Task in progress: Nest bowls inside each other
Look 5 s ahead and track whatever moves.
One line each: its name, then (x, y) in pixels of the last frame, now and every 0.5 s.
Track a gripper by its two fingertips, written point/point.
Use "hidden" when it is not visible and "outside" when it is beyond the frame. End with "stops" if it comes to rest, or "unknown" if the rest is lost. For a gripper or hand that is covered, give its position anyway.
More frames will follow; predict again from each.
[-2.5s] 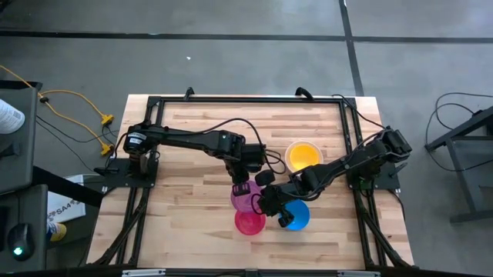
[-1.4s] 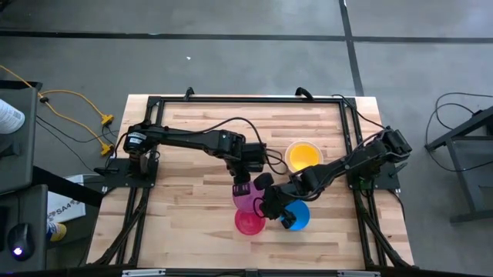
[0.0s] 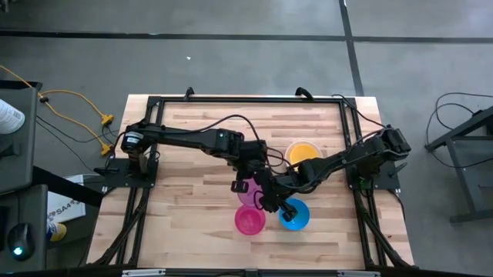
purple translucent bowl: (253, 192) (253, 192) (255, 192) (259, 186) (266, 177) (273, 170) (289, 161) (305, 152) (307, 155) (307, 156) (306, 158)
robot's left gripper: (254, 174)/(253, 176) (254, 174)/(254, 176) (254, 173)/(254, 177) (248, 169)/(248, 175) (236, 166)/(235, 172) (228, 154)/(228, 160) (218, 159)/(218, 164) (221, 158)/(221, 164) stops
robot's right gripper: (263, 204)/(263, 204) (264, 204)/(264, 204) (264, 205)/(264, 205) (267, 199)/(267, 199) (269, 189)/(269, 189) (276, 182)/(276, 182) (291, 163)/(291, 163) (301, 162)/(301, 162) (302, 166)/(302, 166) (301, 168)/(301, 168) (300, 170)/(300, 170)

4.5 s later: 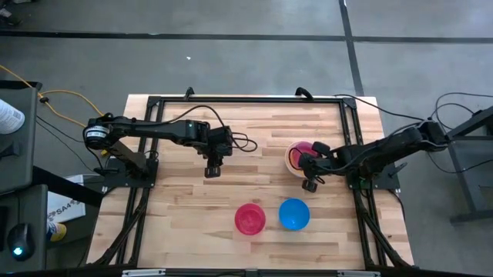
robot's right gripper: (301, 168)/(301, 168) (300, 170)/(300, 170) (300, 172)/(300, 171) (298, 173)/(299, 169) (293, 172)/(294, 167) (292, 182)/(293, 177) (292, 197)/(293, 193) (295, 199)/(296, 195) (299, 202)/(301, 198) (302, 204)/(304, 199) (303, 207)/(305, 202)

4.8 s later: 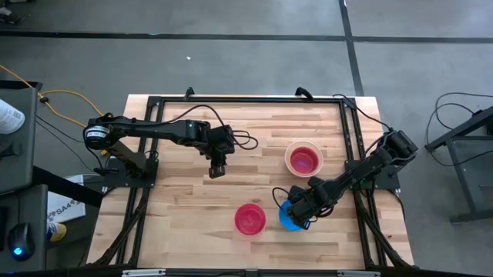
blue bowl: (294, 215) (294, 215) (294, 215) (294, 216) (296, 204) (299, 185) (301, 166) (302, 155) (304, 157) stops
robot's right gripper: (303, 206)/(305, 202) (303, 205)/(306, 201) (304, 208)/(306, 204) (304, 207)/(305, 204) (304, 205)/(304, 204) (304, 184)/(304, 184) (310, 153)/(310, 153) (310, 144)/(310, 144) (311, 150)/(311, 150) stops

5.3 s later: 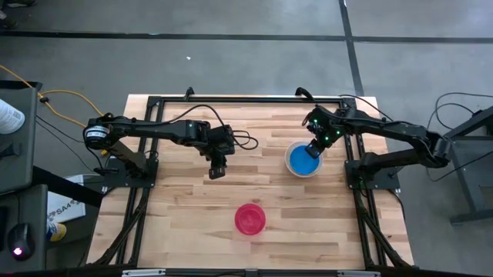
robot's left gripper: (226, 161)/(227, 167) (226, 161)/(227, 167) (226, 161)/(227, 167) (228, 161)/(228, 166) (231, 174)/(230, 179) (239, 195)/(238, 201) (243, 199)/(243, 204) (244, 205)/(244, 211) (241, 209)/(242, 214) (244, 203)/(245, 208) (240, 202)/(241, 208)
robot's right gripper: (311, 150)/(313, 149) (308, 149)/(311, 146) (294, 170)/(296, 167) (300, 196)/(302, 192) (309, 210)/(311, 207) (313, 218)/(315, 214) (308, 222)/(311, 218) stops

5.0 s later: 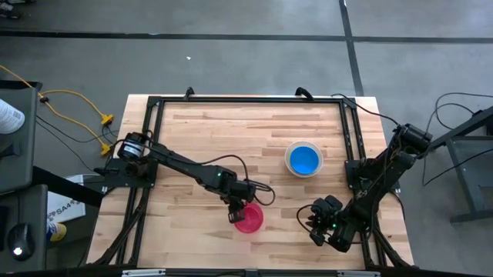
pink-red bowl: (248, 218) (248, 218) (248, 218) (248, 217) (247, 216) (246, 215) (245, 215) (241, 219) (242, 215) (244, 206) (247, 203)
robot's left gripper: (240, 202)/(241, 208) (242, 203)/(242, 208) (241, 202)/(242, 208) (238, 199)/(240, 205) (233, 203)/(236, 208) (234, 203)/(236, 207) (234, 203)/(236, 206) (234, 208)/(234, 208) (236, 202)/(236, 202) (237, 193)/(237, 193) (243, 187)/(243, 187)
robot's right gripper: (306, 223)/(308, 219) (306, 224)/(308, 220) (306, 224)/(308, 221) (305, 226)/(307, 222) (305, 226)/(306, 222) (305, 227)/(306, 223) (304, 228)/(306, 223) (304, 228)/(305, 224) (300, 230)/(300, 225) (282, 225)/(281, 220) (273, 218)/(272, 213)

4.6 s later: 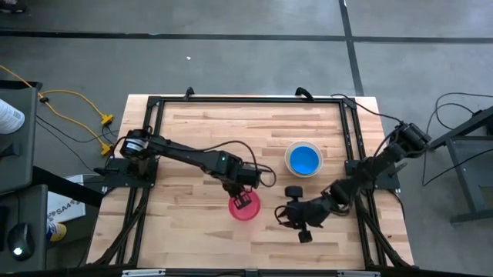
pink-red bowl: (244, 205) (247, 202) (248, 200) (249, 197) (249, 195) (247, 193) (245, 193) (244, 199) (245, 203) (245, 203) (246, 199)
robot's left gripper: (238, 190)/(238, 190) (243, 187)/(243, 187) (244, 184)/(244, 184) (245, 181)/(245, 181) (244, 182)/(244, 182) (238, 178)/(238, 178) (242, 178)/(242, 178) (243, 185)/(243, 185) (246, 188)/(246, 188) (245, 190)/(245, 190) (241, 184)/(241, 184)
robot's right gripper: (280, 224)/(278, 219) (273, 217)/(271, 212) (270, 211)/(268, 205) (268, 205)/(265, 200) (266, 200)/(264, 195) (262, 199)/(260, 195) (263, 201)/(260, 196) (262, 207)/(259, 202) (261, 211)/(258, 207) (263, 209)/(259, 205) (263, 208)/(260, 203)

